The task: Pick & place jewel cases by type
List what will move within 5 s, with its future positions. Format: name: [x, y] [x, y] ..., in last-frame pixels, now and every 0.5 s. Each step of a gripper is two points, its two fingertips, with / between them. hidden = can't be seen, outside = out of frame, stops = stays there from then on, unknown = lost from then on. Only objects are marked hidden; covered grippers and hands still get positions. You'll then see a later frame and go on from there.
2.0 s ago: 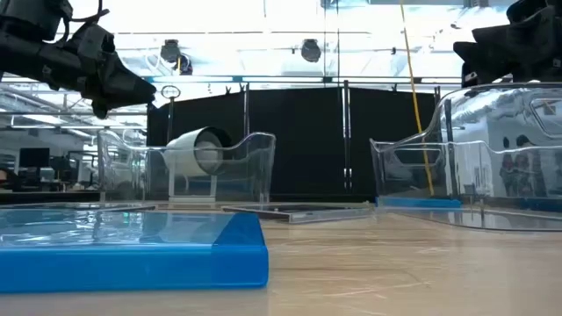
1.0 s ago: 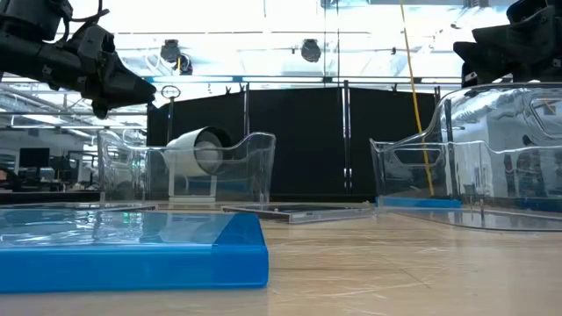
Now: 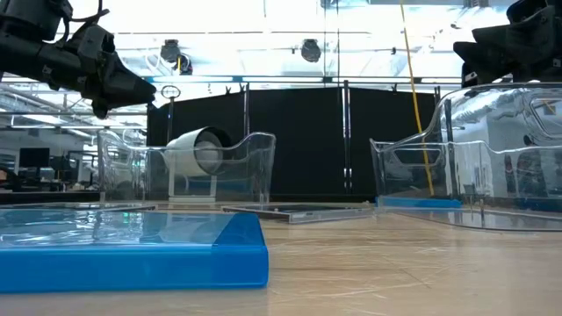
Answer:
robot's right gripper: [479, 49]/[463, 59] [479, 49]/[463, 59] [479, 49]/[463, 59] [479, 49]/[463, 59] [479, 49]/[463, 59] [479, 49]/[463, 59] [479, 45]/[463, 53] [480, 33]/[464, 46] [478, 30]/[463, 44] [421, 82]/[425, 86] [423, 147]/[429, 146]

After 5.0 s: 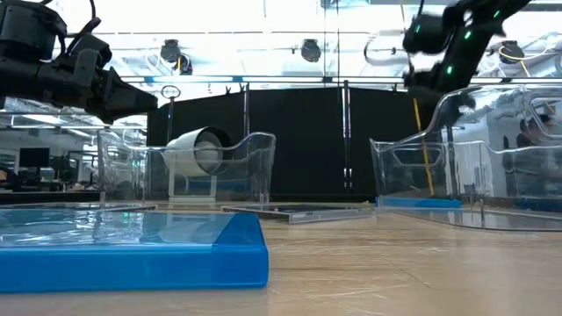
blue translucent disc case: [419, 203] [408, 203] [398, 203] [387, 204] stops
clear plastic bin: [479, 162] [479, 162] [479, 162] [479, 162] [488, 161] [495, 160] stops
robot's right gripper: [423, 147]/[429, 146] [442, 189]/[449, 188] [434, 211]/[441, 210] [401, 206]/[407, 209] [396, 209]/[400, 210] [383, 191]/[383, 191] [352, 153]/[353, 155] [340, 169]/[342, 164] [354, 219]/[353, 207] [349, 200]/[350, 187] [352, 200]/[354, 187]

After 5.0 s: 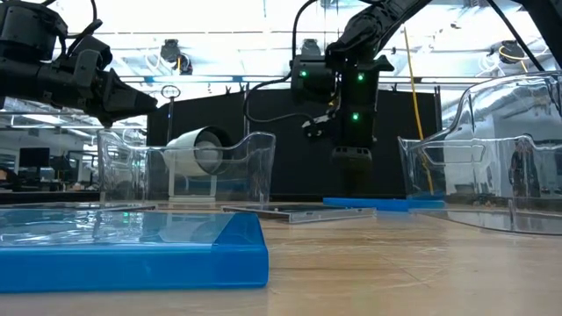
blue translucent disc case: [384, 204] [384, 204] [384, 204] [385, 204] [365, 196] [337, 168] [336, 122] [357, 79] [419, 51] [475, 74] [490, 105]
robot's right gripper: [352, 200]/[354, 187] [358, 202]/[362, 189] [366, 218]/[371, 206] [370, 212]/[372, 206] [356, 200]/[356, 200] [335, 147]/[335, 147] [342, 90]/[342, 90] [378, 45]/[378, 45] [438, 1]/[438, 1] outside [500, 80]/[500, 80]

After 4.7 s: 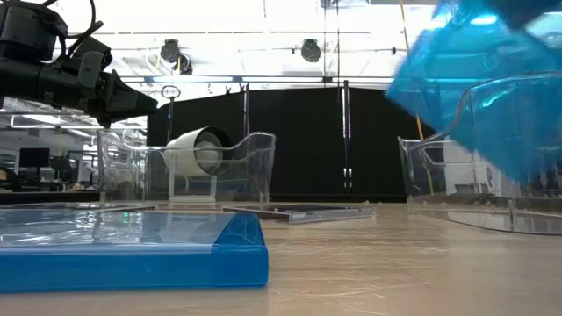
blue translucent disc case: [494, 88] [487, 116] [480, 144] [479, 151] [481, 152] [486, 177] [490, 213] stops
clear plastic bin: [495, 160] [489, 159] [482, 158] stops
robot's right gripper: [520, 37]/[520, 37] [492, 84]/[492, 84] [468, 65]/[461, 67] [423, 4]/[412, 12] [362, 122]/[359, 122] [348, 138]/[348, 138] [364, 62]/[364, 62] [397, 47]/[397, 48] [403, 56]/[403, 56] [405, 66]/[405, 66] [419, 56]/[419, 56]

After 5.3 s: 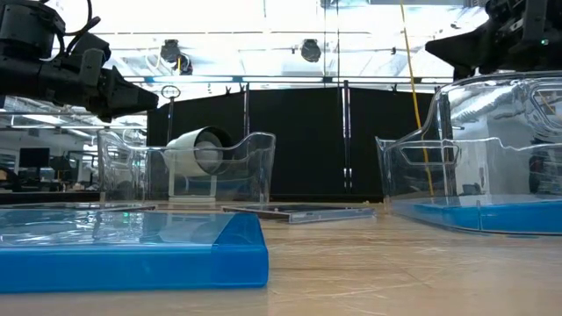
robot's left gripper: [162, 104]/[162, 99] [161, 105]/[162, 100] [161, 105]/[162, 100] [161, 105]/[162, 100] [161, 105]/[162, 100] [161, 105]/[162, 100] [158, 100]/[153, 91] [150, 109]/[140, 98] [118, 98]/[89, 77] outside outside
robot's right gripper: [433, 48]/[433, 48] [443, 50]/[443, 50] [439, 76]/[439, 76] [432, 96]/[432, 96] [432, 99]/[432, 99] [432, 108]/[432, 108] [432, 109]/[432, 109] [431, 111]/[431, 111] [430, 118]/[430, 118] [430, 119]/[430, 119] [427, 107]/[427, 107]

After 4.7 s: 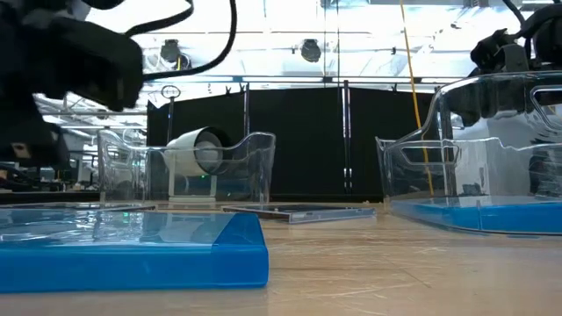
blue translucent disc case: [130, 249] [131, 249] [132, 249] [132, 249] [137, 251] [139, 251] [139, 251] [156, 241] [201, 234] [229, 235] [205, 230]
robot's left gripper: outside outside outside outside outside outside outside [9, 261]/outside [126, 231]/[118, 240] [117, 234]/[105, 244] [119, 234]/[107, 243]
robot's right gripper: [429, 122]/[429, 122] [426, 95]/[426, 95] [426, 96]/[426, 96] [427, 92]/[427, 92] [447, 43]/[447, 43] [373, 68]/[373, 68] [358, 146]/[336, 145] [320, 243]/[295, 228] [303, 238]/[285, 229] [364, 241]/[329, 229] [349, 277]/[320, 252]

